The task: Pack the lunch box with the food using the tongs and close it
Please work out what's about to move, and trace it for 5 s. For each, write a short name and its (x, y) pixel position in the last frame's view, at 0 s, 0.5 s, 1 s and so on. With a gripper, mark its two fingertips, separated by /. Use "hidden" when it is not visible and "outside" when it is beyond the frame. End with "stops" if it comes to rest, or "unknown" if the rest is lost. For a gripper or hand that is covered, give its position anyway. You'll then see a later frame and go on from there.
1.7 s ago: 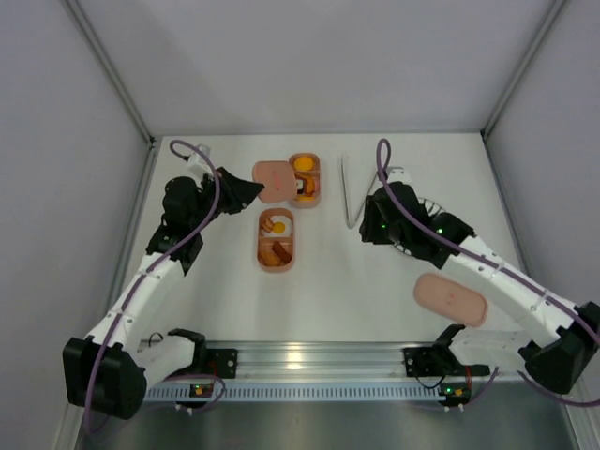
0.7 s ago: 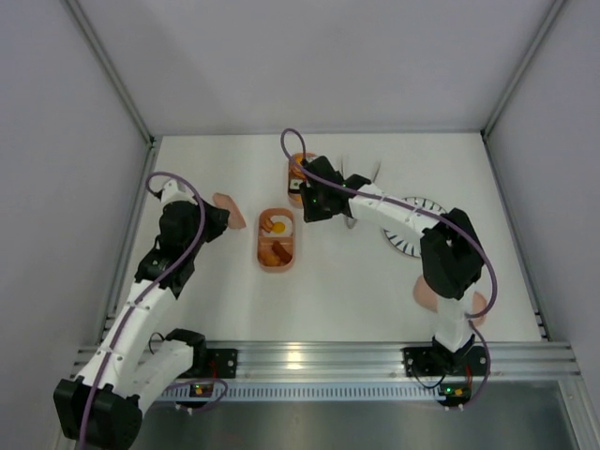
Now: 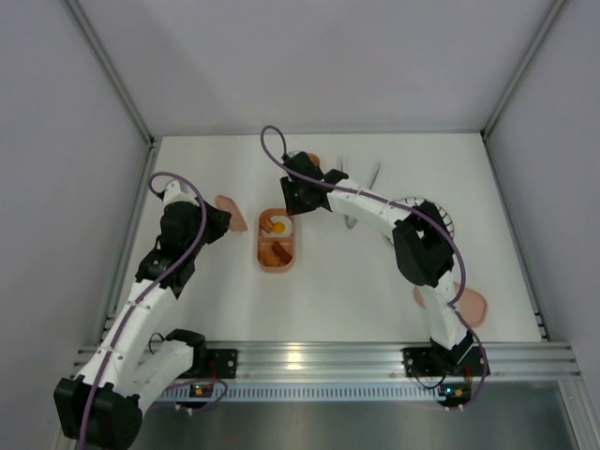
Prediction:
pink lid with red tab: (231, 213) (230, 213) (229, 211) (229, 212) (233, 215) (241, 221) (250, 227) (261, 235) (279, 248) (292, 256) (297, 256)
pink lunch box tray with fried egg: (276, 240) (276, 240) (276, 240) (284, 244) (304, 259) (306, 258) (307, 257) (309, 256) (311, 256) (316, 255) (323, 254)
robot's left gripper: (225, 216)/(228, 214) (224, 215)/(227, 213) (223, 215)/(226, 213) (222, 215)/(226, 213) (226, 217)/(229, 215) (232, 219)/(236, 217) (237, 223)/(239, 222) (242, 249)/(243, 247) (257, 256)/(258, 254) (271, 260)/(272, 258) (270, 263)/(272, 261)
robot's right gripper: (288, 212)/(296, 210) (288, 210)/(296, 208) (289, 217)/(295, 216) (301, 225)/(302, 224) (334, 250)/(335, 251) (340, 251)/(345, 255) (333, 229)/(339, 235) (345, 219)/(352, 223) (339, 216)/(346, 219) (336, 217)/(343, 220) (336, 221)/(342, 223)

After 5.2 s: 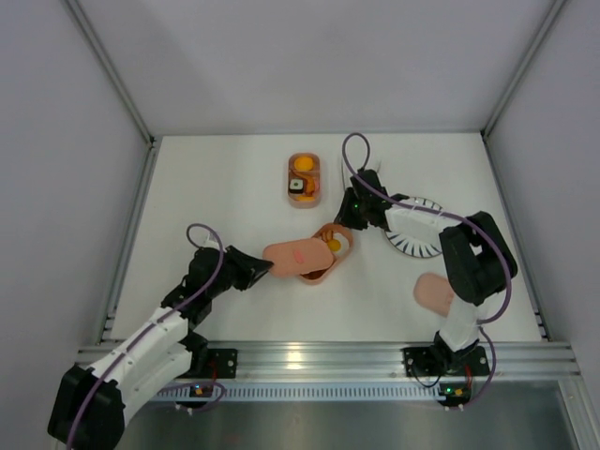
pink lid with red tab: (298, 257) (302, 257) (308, 259) (312, 260) stops
robot's left gripper: (270, 266)/(272, 264) (273, 268)/(275, 266) (278, 268)/(280, 265) (284, 277)/(288, 272) (286, 276)/(291, 271) (289, 274)/(295, 268) (289, 273)/(294, 267) (287, 272)/(293, 266) (288, 272)/(295, 266) stops
robot's right gripper: (336, 222)/(342, 224) (337, 225)/(342, 227) (342, 234)/(348, 236) (347, 239)/(352, 242) (344, 240)/(349, 243) (343, 239)/(348, 242) (359, 225)/(363, 227) (357, 242)/(360, 243) (354, 242)/(357, 243) stops

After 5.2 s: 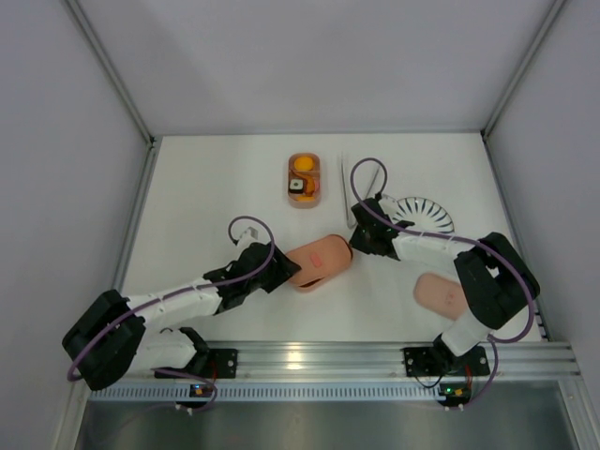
robot's left gripper: (287, 277)/(300, 268) (280, 273)/(295, 263) (278, 268)/(294, 259) (271, 274)/(287, 265) (270, 274)/(279, 269) (271, 272)/(278, 269) (274, 273)/(281, 270) (275, 272)/(281, 269) (276, 275)/(282, 272) stops
robot's right gripper: (351, 242)/(354, 244) (346, 246)/(349, 247) (344, 247)/(347, 248) stops

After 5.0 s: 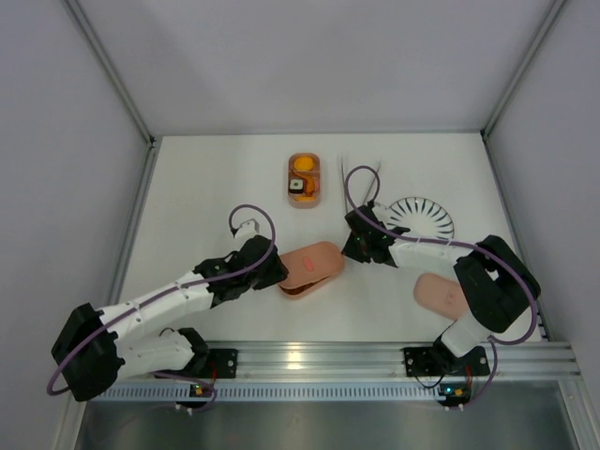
robot's left gripper: (273, 276)/(287, 271) (266, 275)/(282, 269) (260, 252)/(276, 245) (267, 252)/(282, 246) (271, 252)/(285, 246) (275, 253)/(289, 248) (274, 256)/(288, 251) (277, 255)/(291, 248) (263, 245)/(277, 237) (249, 267)/(258, 261) (258, 279)/(266, 274)
robot's right gripper: (343, 251)/(346, 252) (346, 249)/(349, 250) (352, 257)/(354, 258) (344, 271)/(346, 271) (341, 277)/(344, 277) (336, 269)/(338, 269) (345, 260)/(348, 260) (356, 252)/(359, 253) (352, 248)/(355, 248) (344, 246)/(347, 246) (342, 245)/(345, 246)

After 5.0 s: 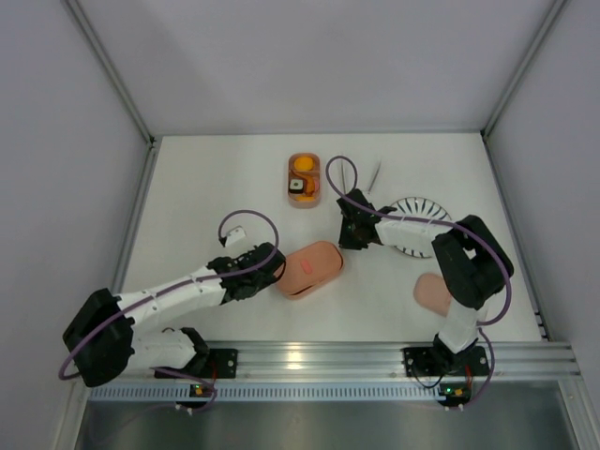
robot's left gripper: (258, 279)/(267, 274) (264, 281)/(273, 277) (265, 278)/(273, 274) (264, 274)/(272, 270) (262, 256)/(272, 252) (272, 258)/(280, 256) (273, 259)/(284, 255) (257, 250)/(266, 246) (268, 272)/(270, 272) (273, 279)/(273, 279) (275, 283)/(275, 283)

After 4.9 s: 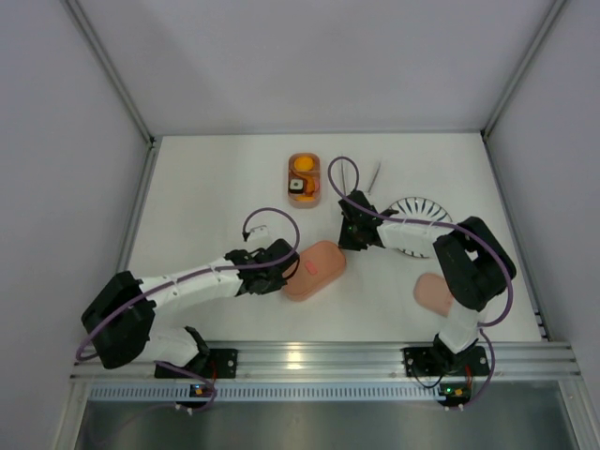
pink lid with red tab: (311, 269) (314, 270) (316, 270) (317, 270) (324, 265) stops
pink lunch box tray with fried egg: (311, 272) (314, 273) (316, 273) (317, 273) (324, 268) stops
robot's left gripper: (274, 283)/(274, 283) (276, 283)/(276, 283) (276, 285)/(276, 285) (276, 284)/(276, 284) (283, 278)/(284, 278) (284, 279)/(285, 279) (286, 278)/(287, 278) (287, 278)/(288, 277) (287, 277)/(288, 276) (283, 270)/(287, 270) (289, 253)/(293, 252)
robot's right gripper: (340, 246)/(343, 246) (340, 245)/(343, 246) (340, 244)/(342, 245) (341, 243)/(344, 244) (350, 239)/(353, 240) (366, 221)/(369, 222) (333, 234)/(336, 235) (314, 272)/(316, 272) (308, 266)/(310, 266) (317, 262)/(320, 262) (325, 249)/(328, 250)

